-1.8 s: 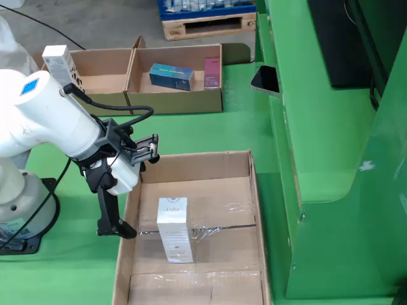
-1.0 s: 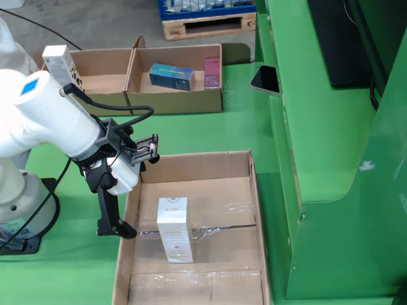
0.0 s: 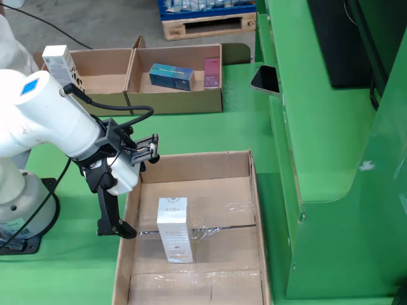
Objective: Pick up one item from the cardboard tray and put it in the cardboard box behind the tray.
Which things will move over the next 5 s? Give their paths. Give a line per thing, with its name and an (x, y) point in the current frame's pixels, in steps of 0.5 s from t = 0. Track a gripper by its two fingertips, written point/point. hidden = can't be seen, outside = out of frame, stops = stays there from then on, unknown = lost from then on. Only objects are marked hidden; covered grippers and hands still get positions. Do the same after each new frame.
robot's right gripper: (141, 170)/(135, 229) (141, 170)/(135, 229) (141, 170)/(135, 229) (141, 170)/(135, 229) (141, 170)/(135, 229) (151, 166)/(146, 225) (157, 162)/(154, 220) (163, 162)/(161, 219) (169, 161)/(167, 218) (173, 166)/(171, 223) (174, 172)/(171, 230)

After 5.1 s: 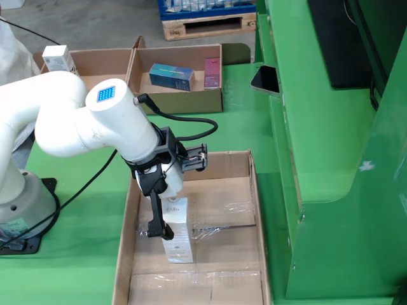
white d'Alba carton: (175, 230) (175, 230) (175, 230) (175, 230) (176, 229) (175, 228) (175, 227) (175, 226) (172, 214) (169, 202) (173, 189)
robot's right gripper: (174, 173)/(171, 230) (173, 175)/(170, 232) (173, 177)/(170, 234) (173, 179)/(171, 233) (176, 190)/(174, 227) (176, 200)/(175, 223) (176, 201)/(175, 224) (176, 201)/(175, 224) (174, 187)/(174, 210) (169, 171)/(169, 193) (169, 167)/(170, 189)

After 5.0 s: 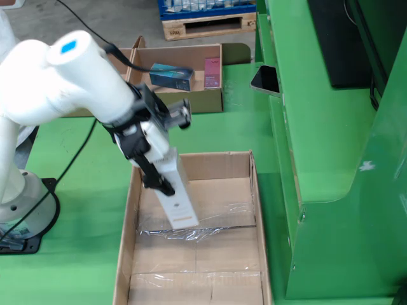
white d'Alba carton: (173, 189) (179, 161) (171, 153) (167, 147) (162, 133) (162, 132) (162, 130) (167, 119) (172, 109) (171, 88) (165, 83)
robot's right gripper: (169, 167)/(170, 189) (171, 138)/(173, 161) (163, 131)/(165, 154) (156, 123)/(159, 146) (150, 109)/(152, 132) (150, 109)/(152, 132) (150, 109)/(152, 131) (150, 103)/(154, 125) (158, 87)/(164, 107) (155, 69)/(166, 86) (146, 63)/(160, 79)

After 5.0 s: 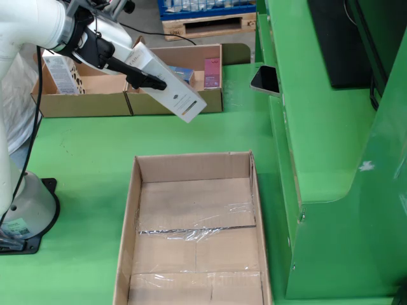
white d'Alba carton: (165, 83) (150, 67) (148, 56) (148, 48) (135, 39) (122, 30) (114, 27) (90, 24) (71, 21) (60, 23) (57, 25)
robot's right gripper: (146, 63)/(160, 79) (130, 50)/(146, 64) (126, 41)/(144, 52) (126, 33)/(144, 43) (124, 17)/(143, 24) (109, 15)/(130, 21) (95, 15)/(116, 20) (71, 15)/(93, 18) (55, 11)/(78, 12) (40, 15)/(63, 15) (38, 16)/(61, 15)

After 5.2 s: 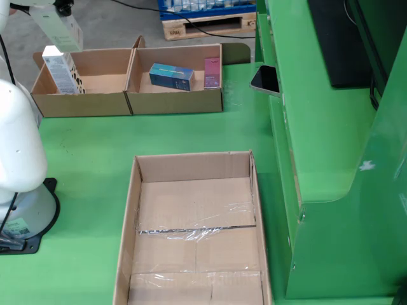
white d'Alba carton: (57, 25) (56, 25) (57, 24) (62, 18) (70, 11) (82, 6) (104, 4) (124, 1) (125, 1) (112, 2) (100, 4)
robot's right gripper: (38, 16)/(61, 15) (38, 16)/(61, 15) (38, 16)/(61, 15) (42, 10)/(65, 9) (53, 3)/(76, 2) outside outside outside outside outside outside

